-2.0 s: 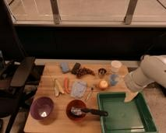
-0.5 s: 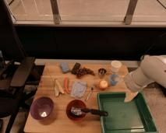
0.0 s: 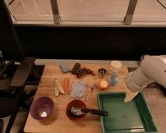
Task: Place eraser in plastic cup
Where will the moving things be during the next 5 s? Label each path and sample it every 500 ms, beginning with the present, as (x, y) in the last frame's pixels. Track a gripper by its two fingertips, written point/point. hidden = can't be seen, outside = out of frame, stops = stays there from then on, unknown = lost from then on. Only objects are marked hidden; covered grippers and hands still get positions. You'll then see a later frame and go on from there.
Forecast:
robot's right gripper: (124, 101)/(115, 82) (123, 98)/(113, 80) (106, 82)/(95, 68) (102, 80)/(91, 66) (98, 78)/(86, 66) (89, 71)/(76, 62) (85, 70)/(72, 61) (85, 70)/(72, 62) (83, 67)/(71, 60) (81, 64)/(69, 58) (78, 64)/(67, 57)

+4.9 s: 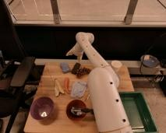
black eraser: (76, 69) (76, 69) (76, 69) (76, 69) (76, 69) (75, 69) (73, 69) (73, 67) (76, 63) (82, 66) (88, 69)
robot's right gripper: (78, 64)/(67, 57) (78, 64)/(67, 57) (75, 65)/(64, 60) (79, 67)/(67, 63) (80, 69)/(68, 64) (79, 69)/(67, 65) (76, 70)/(69, 67) (74, 66)/(73, 66) (78, 61)/(77, 61) (84, 64)/(83, 63) (92, 70)/(91, 70)

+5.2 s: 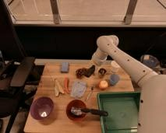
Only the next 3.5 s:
black eraser: (90, 71) (92, 71) (101, 73) (111, 76) (113, 76) stops
robot's right gripper: (92, 71)/(92, 70) (93, 71)/(92, 70) (104, 73)/(104, 72) (116, 76)/(116, 75) (116, 76)/(116, 75) (118, 78)/(116, 73) (120, 82)/(115, 69) (118, 82)/(113, 68)

